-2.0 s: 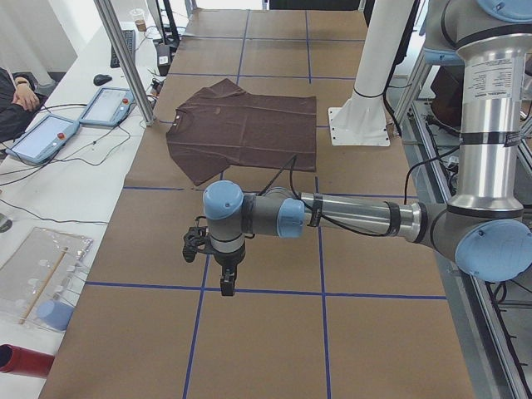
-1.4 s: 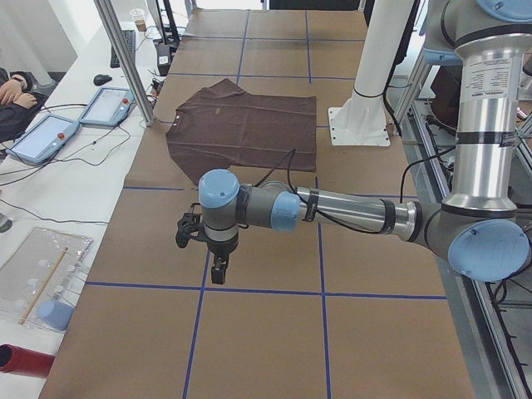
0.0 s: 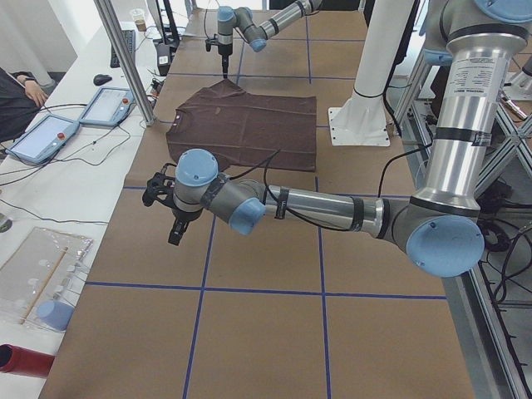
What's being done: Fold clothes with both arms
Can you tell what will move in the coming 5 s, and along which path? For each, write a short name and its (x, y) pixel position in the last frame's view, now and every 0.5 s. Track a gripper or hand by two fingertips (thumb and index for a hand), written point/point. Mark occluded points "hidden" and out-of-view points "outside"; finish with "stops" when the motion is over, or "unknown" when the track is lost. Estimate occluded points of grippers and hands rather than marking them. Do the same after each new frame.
hand on the left: outside outside (29, 78)/(35, 83) (29, 78)/(35, 83) (29, 78)/(35, 83) (29, 78)/(35, 83) (29, 78)/(35, 83) (29, 78)/(35, 83) (29, 78)/(35, 83) (29, 78)/(35, 83) (13, 74)/(19, 79)
robot's left gripper: (176, 239)/(189, 213) (176, 239)/(188, 213) (176, 240)/(188, 214) (175, 241)/(187, 215) (175, 242)/(187, 216) (175, 243)/(187, 217) (175, 242)/(187, 216) (171, 233)/(183, 207) (183, 199)/(190, 177) (195, 180)/(199, 161) (195, 183)/(198, 166)
robot's right gripper: (226, 79)/(226, 71) (228, 85)/(228, 77) (227, 84)/(228, 78) (226, 83)/(226, 82) (221, 83)/(221, 82) (213, 90)/(213, 90) (212, 103)/(212, 101) (214, 106)/(212, 97) (218, 93)/(215, 84) (228, 74)/(224, 66) (229, 72)/(225, 64)

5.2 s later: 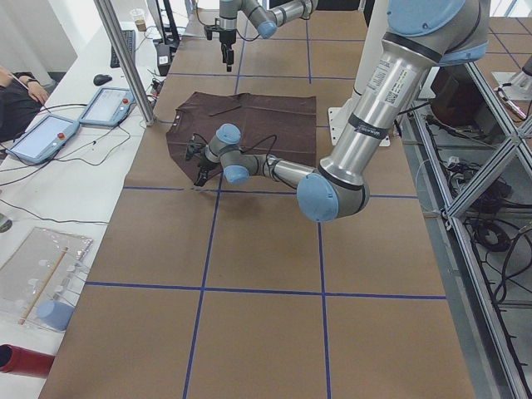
hand on the left: (8, 73)/(13, 78) (18, 80)/(23, 86) (27, 86)/(32, 92) (28, 87)/(33, 93) (29, 88)/(34, 94) (30, 89)/(36, 95) (31, 90)/(37, 97) (32, 90)/(38, 96) (31, 88)/(37, 95) (36, 92)/(40, 99) (37, 96)/(41, 102)
robot's left gripper: (196, 184)/(199, 167) (197, 187)/(201, 171) (196, 188)/(199, 173) (195, 188)/(198, 175) (195, 182)/(196, 180) (195, 169)/(195, 168) (196, 138)/(196, 137) (204, 128)/(204, 127) (208, 128)/(209, 120) (215, 130)/(216, 116) (229, 139)/(232, 123)
robot's right gripper: (229, 72)/(225, 64) (229, 72)/(225, 64) (229, 73)/(225, 64) (229, 73)/(225, 64) (229, 72)/(225, 64) (229, 72)/(225, 64) (229, 72)/(225, 64) (229, 72)/(225, 64) (229, 73)/(226, 64) (239, 77)/(235, 70) (268, 82)/(268, 75)

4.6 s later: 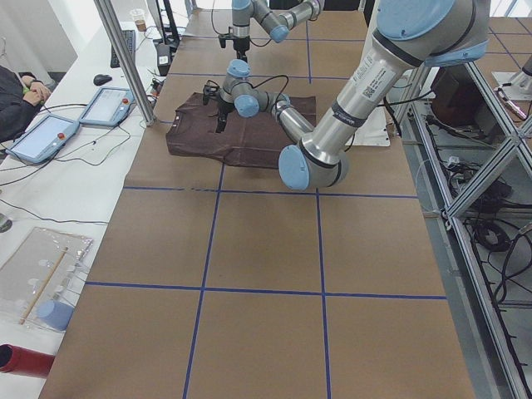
hand on the left: (37, 93)/(41, 100) (37, 97)/(41, 102) (38, 101)/(42, 105) (38, 101)/(42, 105) (38, 99)/(42, 103) (38, 98)/(43, 102) (38, 98)/(44, 102) (36, 97)/(42, 102) (23, 92)/(29, 98) (13, 89)/(19, 96) (9, 89)/(15, 96)
robot's left gripper: (218, 133)/(220, 118) (232, 140)/(235, 124) (237, 142)/(240, 125) (238, 141)/(241, 125) (237, 141)/(241, 124) (237, 141)/(240, 124) (237, 141)/(240, 124) (240, 147)/(241, 130) (277, 158)/(272, 141) (309, 165)/(300, 149) (317, 170)/(308, 156)
robot's right gripper: (245, 79)/(242, 71) (275, 84)/(276, 77) (299, 97)/(302, 89) (310, 101)/(313, 93) (313, 102)/(315, 94) (313, 102)/(315, 95) (313, 99)/(313, 99) (312, 95)/(312, 95) (310, 90)/(310, 89) stops

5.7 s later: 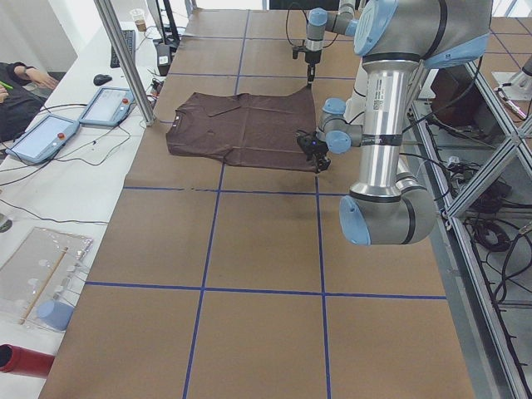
dark brown T-shirt: (244, 130) (244, 130) (245, 130) (256, 129) (267, 129) (275, 128) (261, 130) (250, 131) (247, 132) (244, 133) (242, 133)
hand on the left: (4, 90)/(8, 96) (9, 85)/(16, 90) (14, 81)/(22, 86) (10, 83)/(16, 88) (5, 85)/(11, 91) (2, 86)/(6, 93) outside outside outside outside outside
hand on the right: (42, 84)/(54, 88) (25, 86)/(28, 92) (11, 88)/(5, 95) (12, 87)/(10, 93) (13, 85)/(15, 91) (13, 84)/(19, 89) (14, 86)/(21, 91) stops
robot's left gripper: (317, 173)/(309, 161) (316, 172)/(310, 164) (313, 168)/(312, 168) (316, 159)/(316, 159) (348, 138)/(348, 138) (345, 132)/(344, 132) (306, 126)/(306, 126) (269, 133)/(269, 133) (241, 144)/(241, 144) (223, 158)/(223, 157) (219, 156)/(219, 156)
robot's right gripper: (309, 89)/(309, 88) (309, 88)/(309, 88) (309, 88)/(309, 88) (311, 84)/(311, 84) (326, 71)/(326, 71) (320, 68)/(320, 67) (288, 69)/(288, 69) (252, 71)/(252, 71) (234, 76)/(234, 76) (223, 77)/(223, 77) (217, 80)/(217, 79)

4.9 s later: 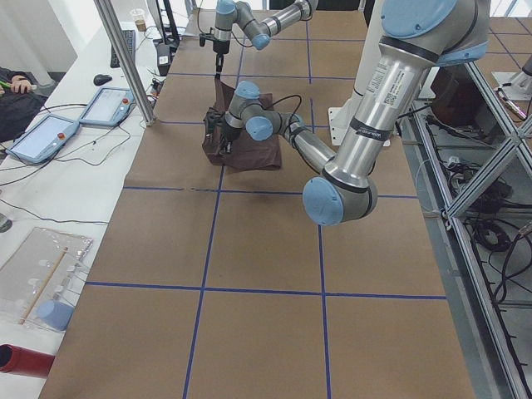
dark brown T-shirt: (242, 133) (242, 134) (242, 135) (242, 135) (242, 135) (242, 135) (250, 130) (264, 121) (273, 116) (279, 112) (281, 111)
robot's left gripper: (220, 157)/(220, 156) (215, 155)/(215, 155) (214, 160)/(213, 150) (217, 153)/(215, 137) (221, 148)/(219, 131) (221, 147)/(219, 130) (221, 147)/(219, 131) (222, 146)/(220, 129) (225, 141)/(223, 124) (264, 139)/(257, 123) (296, 148)/(286, 136)
robot's right gripper: (219, 79)/(219, 78) (215, 82)/(215, 82) (215, 84)/(215, 79) (242, 89)/(243, 82) (264, 97)/(265, 89) (268, 99)/(268, 95) (270, 96)/(270, 96) (294, 92)/(294, 91) (329, 84)/(328, 84) (321, 81)/(317, 76) (299, 72)/(297, 68)

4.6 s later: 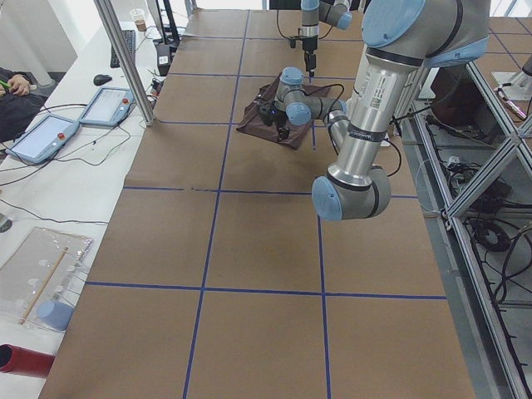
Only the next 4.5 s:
dark brown T-shirt: (281, 111) (281, 111) (279, 113) (276, 115) (271, 119) (258, 126) (250, 126) stops
robot's left gripper: (277, 141)/(268, 126) (297, 149)/(287, 138) (294, 150)/(290, 145) (288, 146)/(288, 146) (252, 150)/(251, 150) (214, 146)/(214, 146) (197, 138)/(197, 137) (190, 140)/(191, 131) (207, 137)/(208, 121) (235, 123)/(235, 107)
robot's right gripper: (313, 78)/(309, 74) (298, 72)/(295, 68) (297, 71)/(294, 67) (296, 70)/(293, 66) (295, 70)/(293, 66) (295, 70)/(293, 66) (293, 73)/(291, 69) (289, 75)/(287, 70) (285, 93)/(282, 84) (292, 110)/(288, 98)

